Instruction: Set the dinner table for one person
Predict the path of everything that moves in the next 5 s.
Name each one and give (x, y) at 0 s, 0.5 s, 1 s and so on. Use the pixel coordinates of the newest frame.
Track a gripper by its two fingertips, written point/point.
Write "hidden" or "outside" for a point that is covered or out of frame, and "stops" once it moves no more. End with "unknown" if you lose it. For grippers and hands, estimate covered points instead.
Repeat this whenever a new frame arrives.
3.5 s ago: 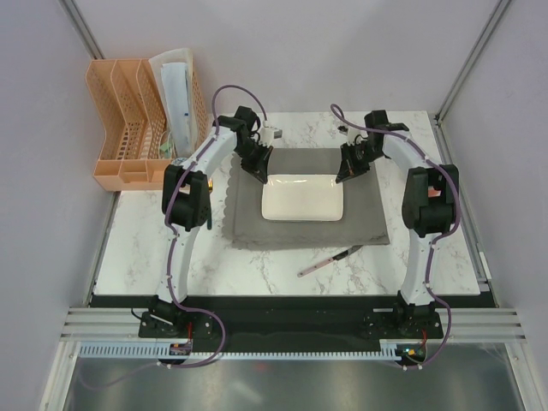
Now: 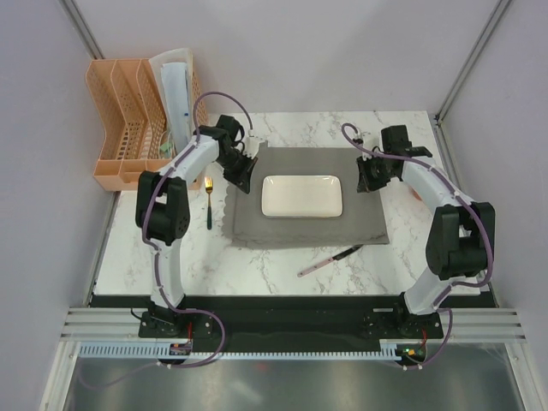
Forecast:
grey cloth placemat: (306, 198) (306, 196) (306, 195) (305, 193) (303, 190) (302, 188) stops
white rectangular plate: (301, 196) (301, 195) (301, 193) (301, 191) (300, 189) (299, 187) stops
robot's left gripper: (249, 192)/(249, 192) (250, 198)/(250, 198) (251, 199)/(251, 199) (248, 194)/(248, 194) (248, 189)/(248, 189) (242, 170)/(242, 170) (193, 145)/(220, 164) (186, 150)/(214, 166) (194, 159)/(221, 173) (200, 170)/(225, 184) (223, 197)/(223, 197)
robot's right gripper: (358, 190)/(358, 190) (359, 203)/(359, 203) (356, 198)/(356, 198) (352, 189)/(352, 189) (352, 189)/(352, 189) (361, 175)/(361, 175) (380, 157)/(414, 141) (378, 168)/(410, 155) (379, 178)/(410, 169) (380, 192)/(411, 185) (373, 192)/(373, 192)

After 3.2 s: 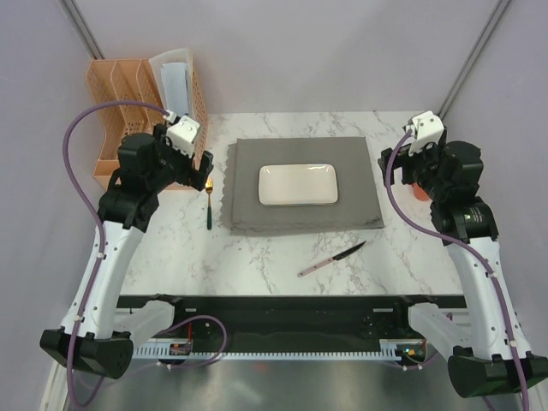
robot's left gripper: (182, 148)/(212, 165) (188, 150)/(216, 165) (197, 169)/(223, 184) (212, 178)/(229, 188) (213, 203)/(225, 211) (207, 202)/(227, 216) (191, 215)/(214, 228) (172, 218)/(196, 223) (175, 208)/(197, 210) (182, 203)/(204, 211) (217, 202)/(236, 216)
robot's right gripper: (380, 159)/(413, 145) (379, 175)/(410, 164) (379, 193)/(410, 186) (369, 190)/(397, 179) (364, 218)/(378, 208) (362, 226)/(376, 214) (349, 225)/(361, 212) (310, 208)/(319, 195) (280, 198)/(287, 184) (361, 197)/(372, 186) (353, 230)/(359, 223)

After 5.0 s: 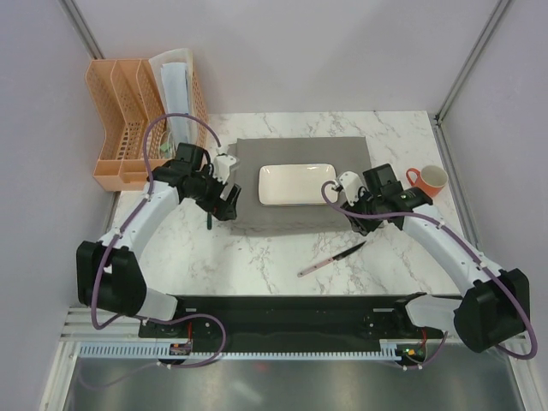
gold fork with green handle: (209, 203) (209, 203) (209, 203) (209, 203) (207, 203) (206, 202) (209, 201) (214, 190) (222, 177) (233, 172) (241, 170)
robot's left gripper: (216, 202)/(235, 216) (183, 202)/(204, 207) (194, 196)/(214, 198) (207, 200)/(219, 202) (205, 200)/(213, 202) (209, 200)/(209, 200) (209, 200)/(209, 200) (212, 187)/(212, 187) (227, 172)/(227, 172) (233, 172)/(233, 172) (245, 170)/(245, 170)
robot's right gripper: (353, 229)/(359, 222) (347, 220)/(351, 215) stops

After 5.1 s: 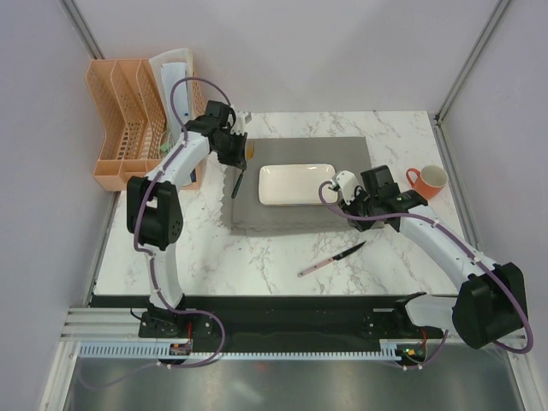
gold fork with green handle: (242, 170) (244, 170) (237, 180) (240, 174) (241, 177) (242, 181) (244, 178) (246, 180) (246, 182) stops
robot's left gripper: (246, 167)/(246, 167) (246, 169)/(246, 169) (240, 178)/(240, 178) (240, 169)/(240, 169) (245, 176)/(245, 176) (244, 178)/(244, 178) (247, 176)/(247, 176) (247, 178)/(247, 178) (248, 182)/(248, 182) (245, 182)/(250, 182) (242, 186)/(246, 186)
robot's right gripper: (349, 224)/(352, 221) (349, 225)/(351, 222) (328, 213)/(330, 212) (293, 192)/(302, 184) (291, 182)/(299, 175) (338, 178)/(351, 162) (356, 199)/(370, 185) (355, 199)/(369, 185) (355, 199)/(369, 185) stops

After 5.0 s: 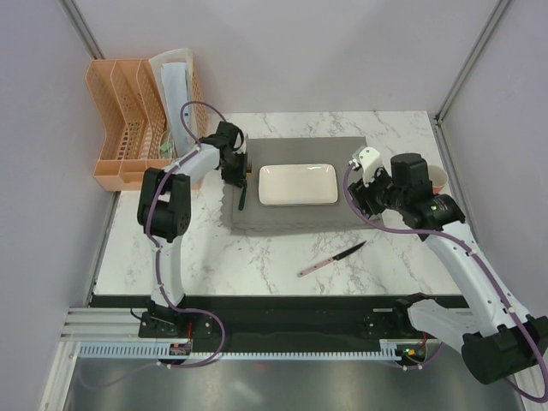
gold fork with green handle: (246, 185) (246, 186) (246, 189) (246, 190) (246, 191) (246, 191) (249, 191) (251, 191) (253, 187) (257, 182) (252, 183)
robot's left gripper: (243, 186)/(247, 186) (242, 194)/(245, 194) (245, 197)/(245, 197) (246, 196)/(246, 196) (245, 198)/(245, 198) (239, 200)/(246, 200) (245, 205)/(250, 206) (248, 207)/(248, 207) (248, 207)/(248, 207) (256, 197)/(256, 197) (252, 197)/(252, 197)

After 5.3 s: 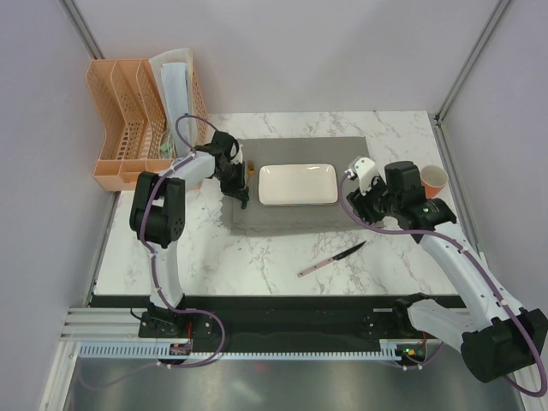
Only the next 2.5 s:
robot's left gripper: (247, 198)/(247, 198) (248, 198)/(248, 198) (249, 198)/(249, 198) (244, 198)/(256, 195) (225, 190)/(239, 188) (144, 185)/(169, 185)
robot's right gripper: (354, 211)/(366, 198) (354, 214)/(366, 201) (354, 215)/(366, 202) (354, 216)/(366, 203) (356, 216)/(368, 202) (341, 245)/(349, 231)

